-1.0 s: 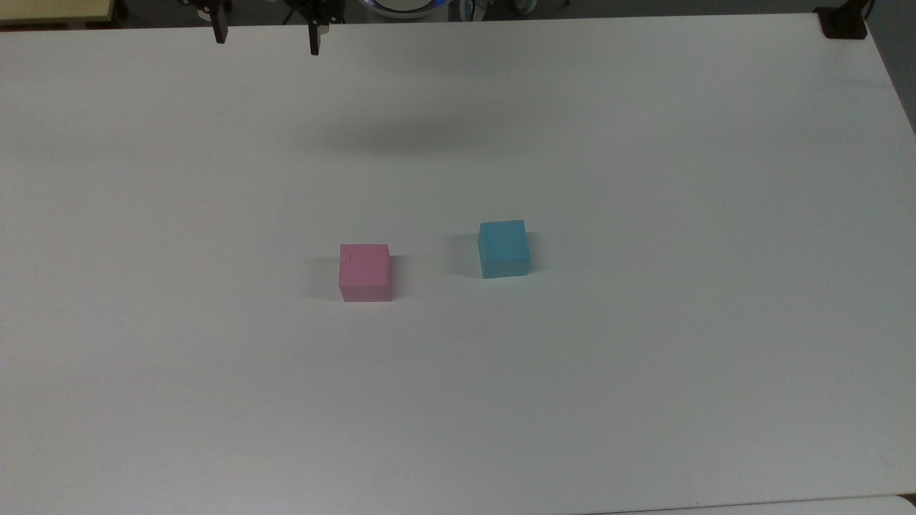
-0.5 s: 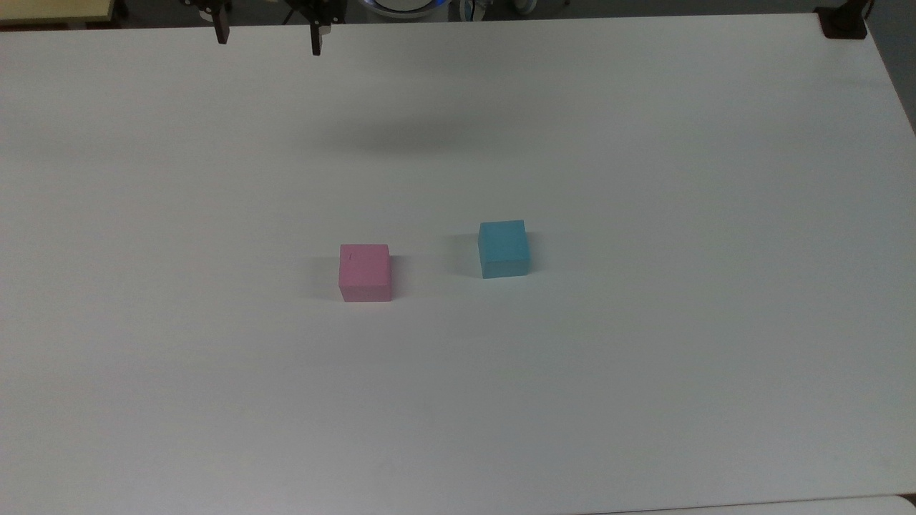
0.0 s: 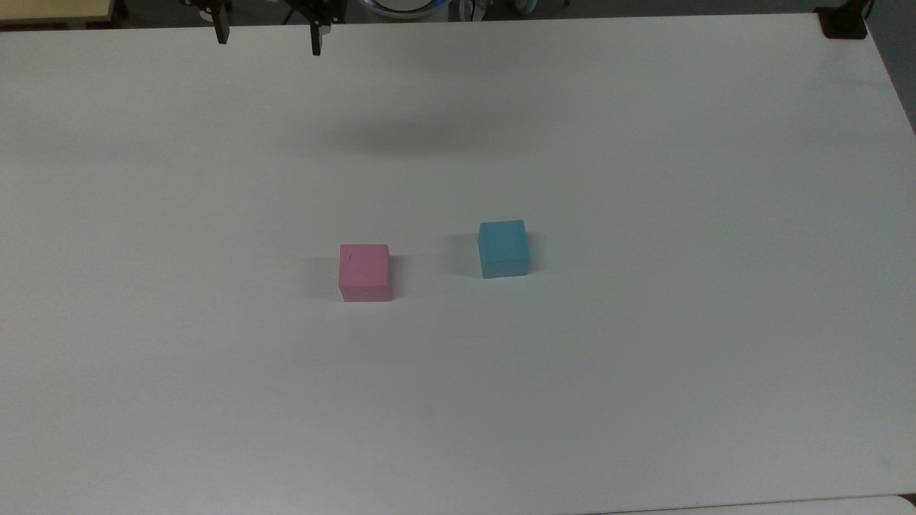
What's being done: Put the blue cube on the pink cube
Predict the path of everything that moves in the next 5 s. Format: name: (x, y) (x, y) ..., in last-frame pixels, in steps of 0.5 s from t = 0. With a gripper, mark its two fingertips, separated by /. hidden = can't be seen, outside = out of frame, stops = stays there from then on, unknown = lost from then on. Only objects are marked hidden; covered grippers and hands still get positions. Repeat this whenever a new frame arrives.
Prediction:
gripper: (230, 53)/(313, 62) (230, 53)/(313, 62) (236, 55)/(319, 62) (246, 53)/(326, 46) (312, 69)/(383, 50) (393, 135)/(461, 131) (439, 189)/(502, 185) (466, 209)/(527, 210) (482, 223)/(542, 224) (486, 235)/(529, 236) (480, 246)/(520, 248)

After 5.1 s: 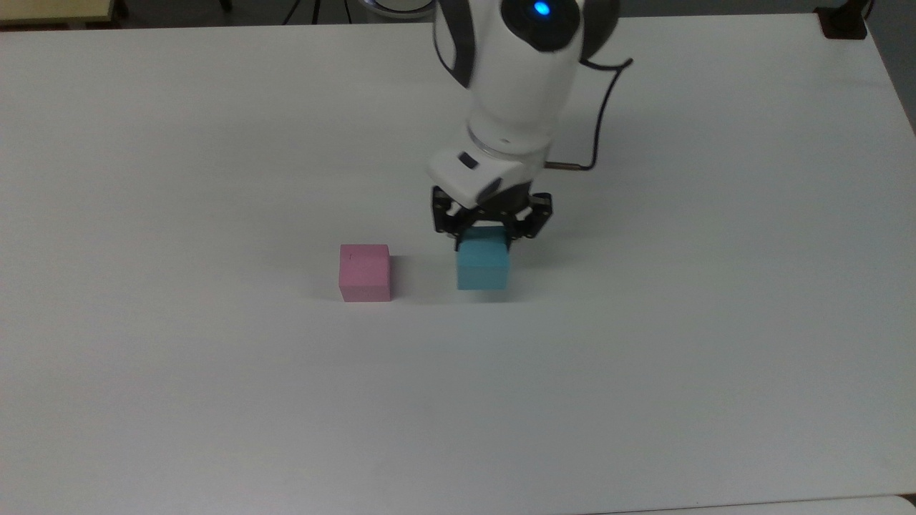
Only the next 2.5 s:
blue cube: (482, 259) (404, 234) (368, 231) (367, 243) (364, 250) (364, 250)
gripper: (463, 244)/(504, 246) (380, 223)/(424, 223) (349, 220)/(393, 221) (351, 236)/(392, 237) (334, 233)/(399, 238) (283, 155)/(358, 169)

